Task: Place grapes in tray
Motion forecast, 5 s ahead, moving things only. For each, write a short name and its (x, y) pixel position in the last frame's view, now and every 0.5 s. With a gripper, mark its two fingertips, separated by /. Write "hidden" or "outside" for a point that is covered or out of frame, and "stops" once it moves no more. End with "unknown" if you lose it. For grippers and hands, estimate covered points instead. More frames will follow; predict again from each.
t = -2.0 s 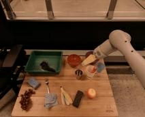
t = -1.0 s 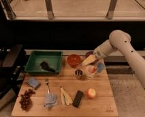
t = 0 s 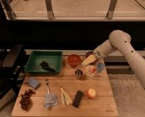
robot's right gripper: (93, 60)/(85, 66) (90, 61)/(81, 69) (79, 68)/(70, 76) (71, 79)/(60, 87) (69, 83)/(58, 91) (65, 85)/(54, 93) (55, 87)/(42, 95) (47, 89)/(34, 98) (47, 89)/(34, 98) (44, 95)/(31, 101) (41, 97)/(27, 103)

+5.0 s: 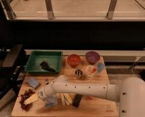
bunch of dark red grapes: (27, 99) (27, 99) (26, 99) (24, 100) (23, 100) (22, 100) (22, 98) (27, 92) (31, 84) (29, 78) (32, 76)
robot's right gripper: (41, 97)/(27, 103) (36, 99)/(21, 106) (34, 100)/(20, 106) (31, 101)/(18, 107) (27, 105)/(22, 106) (25, 106)/(24, 107) (25, 102)/(24, 102) (33, 94)/(33, 94) (35, 86)/(35, 86) (33, 81)/(32, 81) (34, 80)/(34, 80)

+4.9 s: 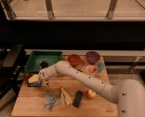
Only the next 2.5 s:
bunch of dark red grapes: (30, 78) (43, 69) (48, 62) (49, 54) (49, 52) (49, 63)
robot's right gripper: (33, 81)/(32, 81) (44, 73)/(43, 73) (50, 63)/(50, 63) (51, 56)/(49, 55) (54, 54)/(47, 52) (55, 53)/(46, 51)

